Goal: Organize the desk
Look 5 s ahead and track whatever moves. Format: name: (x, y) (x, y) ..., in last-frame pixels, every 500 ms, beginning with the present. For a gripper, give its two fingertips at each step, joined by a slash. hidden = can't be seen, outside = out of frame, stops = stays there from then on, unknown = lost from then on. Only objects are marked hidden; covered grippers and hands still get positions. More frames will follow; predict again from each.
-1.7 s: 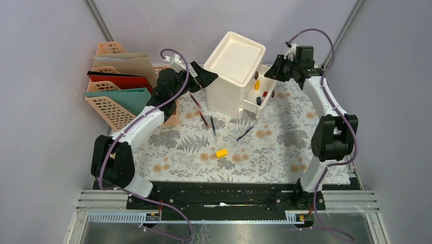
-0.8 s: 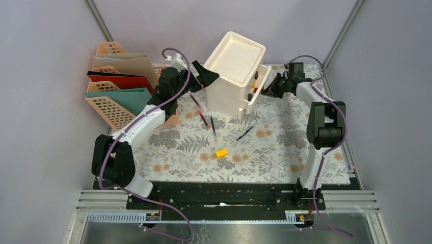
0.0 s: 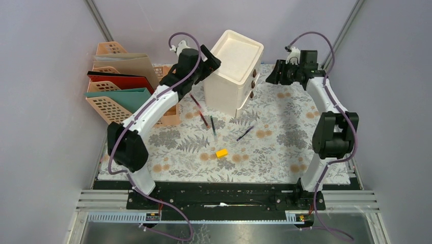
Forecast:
cream drawer cabinet: (233, 73) (238, 77) (244, 81) (244, 81) (244, 82) (243, 82) (242, 82) (246, 77) stops
cream drawer with small supplies: (232, 80) (238, 84) (243, 88) (243, 88) (243, 89) (243, 89) (242, 89) (245, 85) stops
cream pen drawer: (232, 91) (237, 94) (242, 98) (242, 98) (242, 99) (242, 99) (242, 99) (244, 95) stops
robot's left gripper: (205, 73)/(220, 61) (203, 78)/(220, 68) (208, 69)/(216, 66) (203, 66)/(220, 62) (180, 60)/(199, 54) (176, 91)/(191, 86) (183, 112)/(194, 105) (205, 117)/(216, 111) (225, 115)/(237, 110) (235, 113)/(247, 111) (240, 108)/(250, 106)
robot's right gripper: (266, 81)/(273, 81) (275, 80)/(283, 80) (272, 86)/(280, 86) (271, 89)/(278, 88) (274, 98)/(283, 87) (253, 92)/(251, 78) (251, 86)/(250, 82) (244, 78)/(248, 70) (254, 81)/(263, 67) (271, 122)/(282, 118) (273, 120)/(284, 117)

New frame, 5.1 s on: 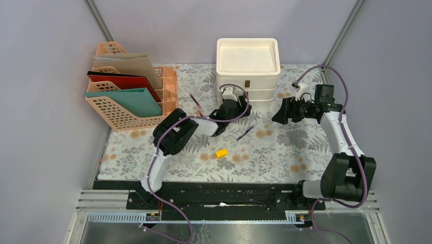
cream pen drawer: (246, 94) (245, 92) (243, 98) (242, 104) (241, 107) stops
robot's left gripper: (241, 107)/(250, 106) (245, 105)/(245, 105) (241, 119)/(241, 119) (233, 120)/(243, 120) (201, 113)/(220, 114) (182, 126)/(199, 121) (185, 128)/(200, 121) (188, 129)/(202, 122) stops
robot's right gripper: (272, 119)/(283, 115) (270, 115)/(280, 112) (268, 119)/(277, 114) (254, 137)/(255, 123) (250, 147)/(244, 135) (245, 140)/(242, 133) (246, 143)/(243, 135) (247, 146)/(244, 138) (248, 146)/(245, 138) (243, 140)/(239, 124) (245, 148)/(242, 135)

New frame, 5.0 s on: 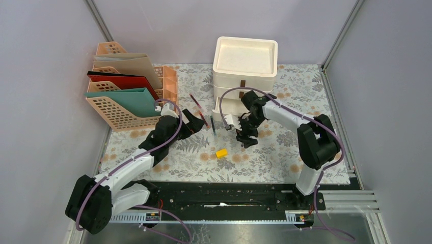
purple pen: (248, 137) (248, 137) (247, 137) (245, 137) (245, 137) (245, 136) (238, 121) (236, 112) stops
robot's left gripper: (190, 128)/(204, 121) (190, 130)/(203, 122) (189, 130)/(202, 122) (190, 130)/(203, 123) (191, 130)/(204, 123) (191, 130)/(204, 123) (195, 131)/(207, 123) (201, 126)/(214, 119) (200, 121)/(210, 116) (198, 122)/(206, 118) (196, 122)/(203, 120)
robot's right gripper: (245, 147)/(242, 136) (251, 143)/(245, 133) (249, 138)/(246, 133) (247, 139)/(246, 136) (247, 140)/(246, 138) (246, 137)/(246, 137) (235, 110)/(235, 110) (237, 108)/(240, 99) (239, 123)/(242, 113) (244, 124)/(248, 116) (244, 125)/(249, 116)

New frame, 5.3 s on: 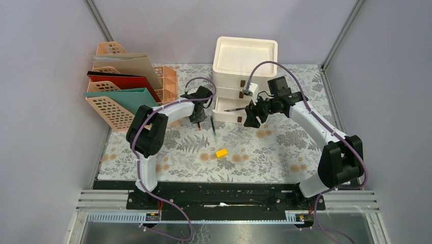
orange-red pen: (198, 121) (200, 119) (204, 115) (213, 106) (216, 103) (221, 103) (241, 103) (245, 104) (249, 109) stops
robot's left gripper: (197, 122)/(198, 122) (193, 124)/(195, 124) (204, 118)/(205, 117) (215, 109)/(216, 108) (218, 108)/(218, 108) (208, 111)/(217, 105) (197, 122)/(209, 114) (207, 130)/(218, 125) (206, 132)/(217, 128) (212, 129)/(213, 128) (207, 131)/(207, 131)
robot's right gripper: (244, 125)/(249, 117) (239, 130)/(242, 121) (228, 121)/(231, 120) (218, 120)/(220, 120) (217, 117)/(218, 117) (223, 116)/(223, 116) (251, 110)/(251, 110) (254, 109)/(254, 109) (251, 115)/(260, 102) (249, 116)/(259, 103) (249, 112)/(260, 98)

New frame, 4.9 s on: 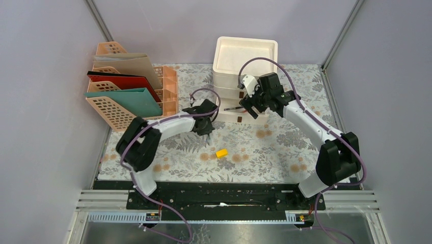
green pen: (207, 131) (212, 117) (220, 107) (223, 102) (222, 102) (220, 103) (222, 105) (222, 105) (231, 107) (240, 108) (240, 108)
robot's left gripper: (208, 132)/(208, 132) (214, 120)/(214, 120) (221, 109)/(221, 109) (224, 106)/(224, 105) (224, 105)/(224, 105) (221, 106)/(221, 106) (223, 108)/(224, 108) (222, 106)/(222, 106) (229, 107)/(231, 100) (215, 101)/(225, 91) (191, 108)/(205, 99)
robot's right gripper: (249, 111)/(260, 98) (224, 125)/(230, 120) (222, 122)/(224, 119) (221, 120)/(223, 117) (221, 120)/(223, 117) (225, 123)/(231, 116) (225, 123)/(230, 116) (237, 114)/(245, 106) (242, 110)/(253, 100) (253, 112)/(265, 100) (270, 115)/(285, 105)

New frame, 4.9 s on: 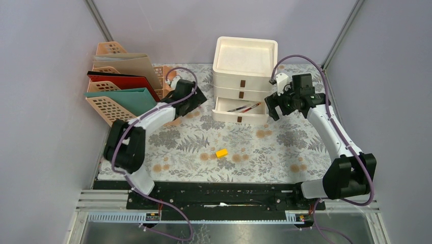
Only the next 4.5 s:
dark pink pen: (196, 102) (196, 102) (196, 102) (195, 100) (206, 100) (227, 102) (233, 102) stops
robot's left gripper: (190, 108)/(205, 98) (193, 107)/(202, 103) (196, 106)/(197, 106) (194, 107)/(195, 107) (212, 104)/(213, 104) (229, 103)/(230, 103) (234, 100)/(236, 95) (222, 113)/(222, 113) (225, 131)/(225, 131) (237, 116)/(237, 115)
robot's right gripper: (270, 114)/(285, 104) (272, 115)/(287, 105) (272, 115)/(288, 106) (263, 115)/(276, 107) (257, 114)/(268, 107) stops

